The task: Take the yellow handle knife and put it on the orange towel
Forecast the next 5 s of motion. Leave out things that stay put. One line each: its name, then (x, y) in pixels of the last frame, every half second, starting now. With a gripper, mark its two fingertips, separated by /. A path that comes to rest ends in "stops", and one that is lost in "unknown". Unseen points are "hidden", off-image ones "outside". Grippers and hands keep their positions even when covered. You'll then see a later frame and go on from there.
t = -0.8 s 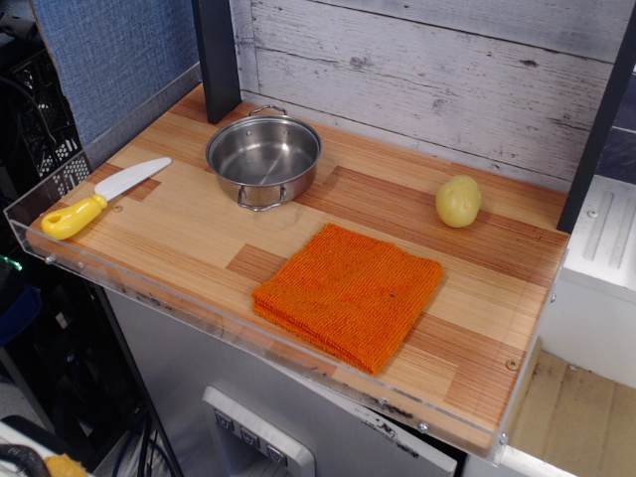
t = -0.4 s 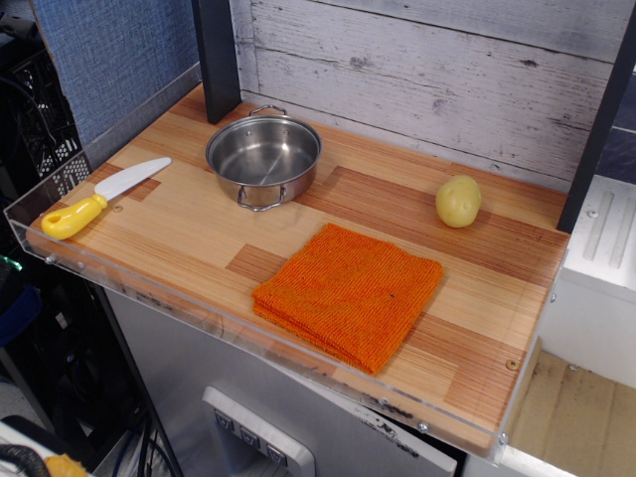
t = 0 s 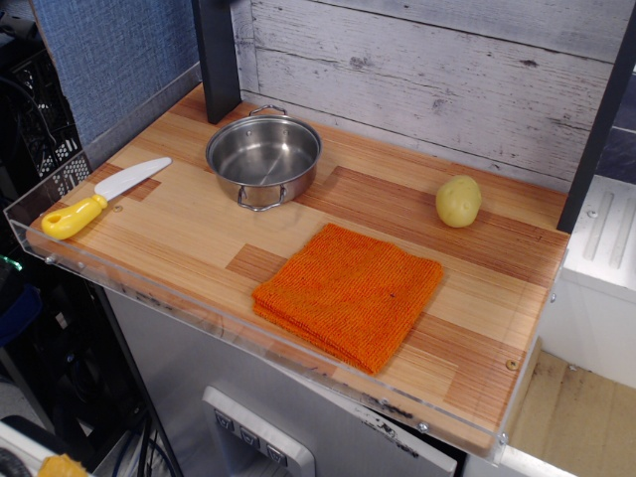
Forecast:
yellow-handled toy knife: (103, 197) (103, 197) (103, 197) (103, 197) (103, 197) (103, 197) (101, 197) (102, 184) (175, 93) (293, 111) (371, 194)
black robot gripper: outside (14, 76)/(94, 87) (25, 118)/(93, 131) (34, 163)/(88, 176) (33, 195)/(85, 211) (37, 208)/(92, 225) (56, 211)/(97, 229) (66, 199)/(101, 217) (140, 111)/(181, 127) (257, 138)/(305, 154) (334, 227)/(383, 246)

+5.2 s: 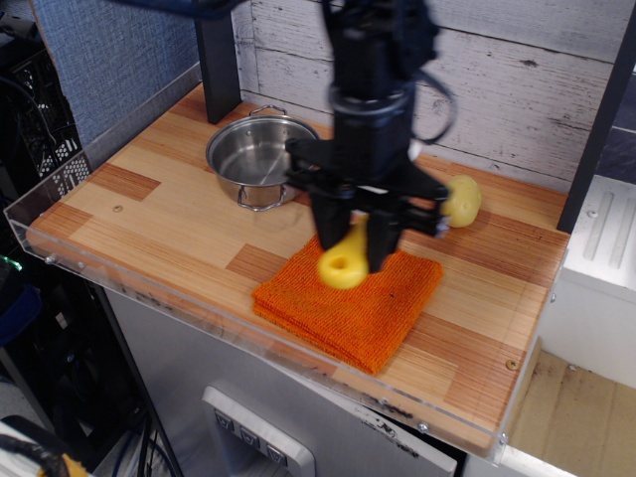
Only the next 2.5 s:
yellow-handled toy knife: (369, 216) (354, 246) (357, 284) (329, 287) stops
black robot gripper: (331, 246)/(377, 268) (317, 273)/(361, 294) (321, 310)/(364, 331) (289, 279)/(350, 302) (290, 226)/(365, 252) outside

